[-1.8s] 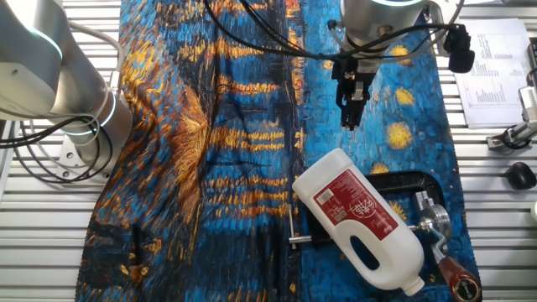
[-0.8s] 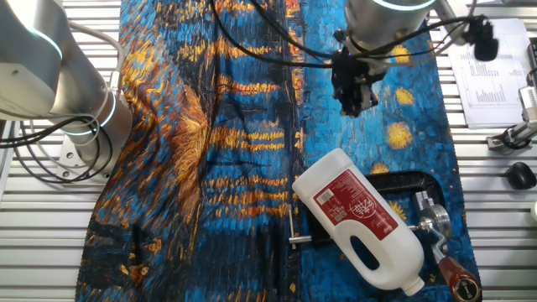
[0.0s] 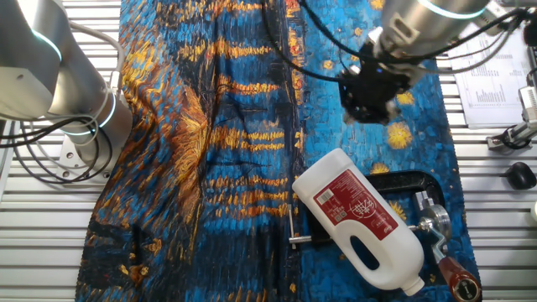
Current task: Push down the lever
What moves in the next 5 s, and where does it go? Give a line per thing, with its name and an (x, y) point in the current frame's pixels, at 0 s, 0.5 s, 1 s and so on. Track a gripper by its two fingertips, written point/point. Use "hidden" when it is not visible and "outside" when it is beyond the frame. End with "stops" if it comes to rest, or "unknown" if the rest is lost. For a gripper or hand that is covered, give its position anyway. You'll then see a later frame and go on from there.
gripper: (348, 120)/(348, 120) (367, 134)/(367, 134) (375, 145)/(375, 145) (380, 151)/(380, 151) (386, 155)/(386, 155) (388, 157)/(388, 157) (386, 157)/(386, 157) (385, 180)/(385, 180) (390, 207)/(390, 207) (390, 213)/(390, 213) (389, 215)/(389, 215)

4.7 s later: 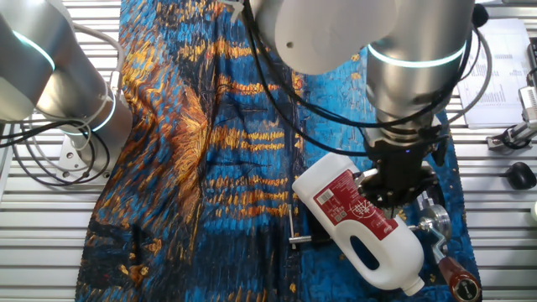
gripper: (390, 213)/(390, 213) (392, 220)/(392, 220) (411, 226)/(422, 225) (418, 226)/(429, 223) (431, 237)/(441, 233) (428, 237)/(439, 234) (429, 237)/(440, 235) (429, 239)/(440, 237) (429, 239)/(440, 238) (430, 238)/(441, 237) (440, 243)/(451, 241)

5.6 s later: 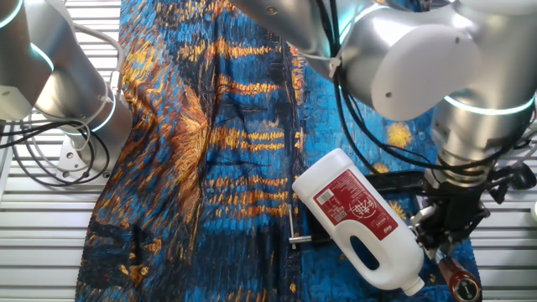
gripper: (432, 253)/(442, 250) (439, 255)/(449, 253) (438, 259)/(448, 257) (437, 261)/(447, 258) (436, 262)/(447, 260) (438, 262)/(444, 261) (438, 260)/(444, 260) (440, 258)/(445, 257) (441, 256)/(446, 255) (442, 253)/(447, 252) (442, 252)/(448, 251)

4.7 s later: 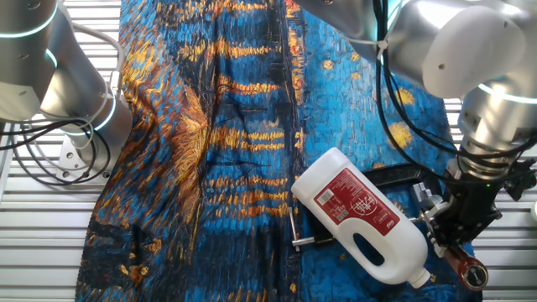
gripper: (442, 252)/(448, 251) (442, 252)/(448, 251) (442, 252)/(448, 251) (442, 251)/(448, 250) (443, 248)/(448, 247) (442, 245)/(448, 244) (443, 243)/(448, 242) (437, 236)/(451, 234) (429, 229)/(459, 225) (426, 219)/(454, 218) (427, 220)/(446, 219)

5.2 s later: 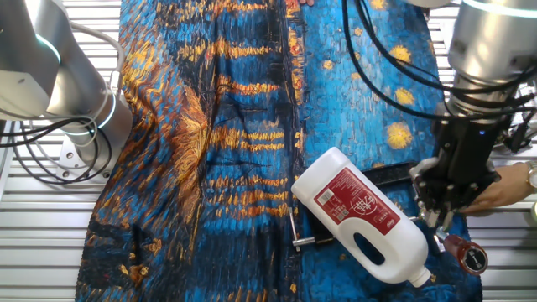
gripper: (430, 221)/(442, 220) (436, 235)/(436, 235) (451, 242)/(451, 242) (461, 245)/(461, 245) (465, 245)/(465, 245) (463, 245)/(463, 245) (463, 245)/(463, 245) (472, 250)/(472, 250) (489, 265)/(489, 265) (492, 276)/(493, 276) (486, 286)/(498, 281)

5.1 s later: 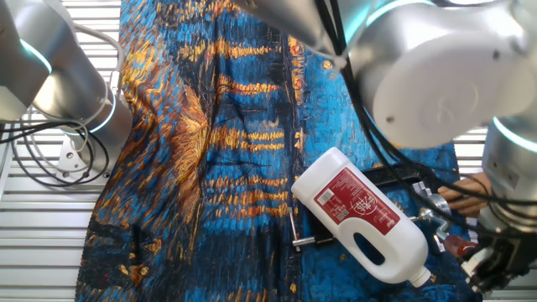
metal lever with red-brown handle: (449, 232) (449, 232) (449, 232) (449, 232) (449, 232) (449, 232) (449, 232) (447, 226) (446, 218) (445, 214) (444, 211)
gripper: (487, 290)/(498, 284) (485, 293)/(496, 287) (483, 287)/(494, 282) (482, 285)/(494, 280) (477, 286)/(489, 282) (477, 281)/(489, 277) (476, 277)/(488, 273) (475, 265)/(487, 262) (473, 252)/(485, 248) (469, 242)/(481, 239) (465, 230)/(477, 226)

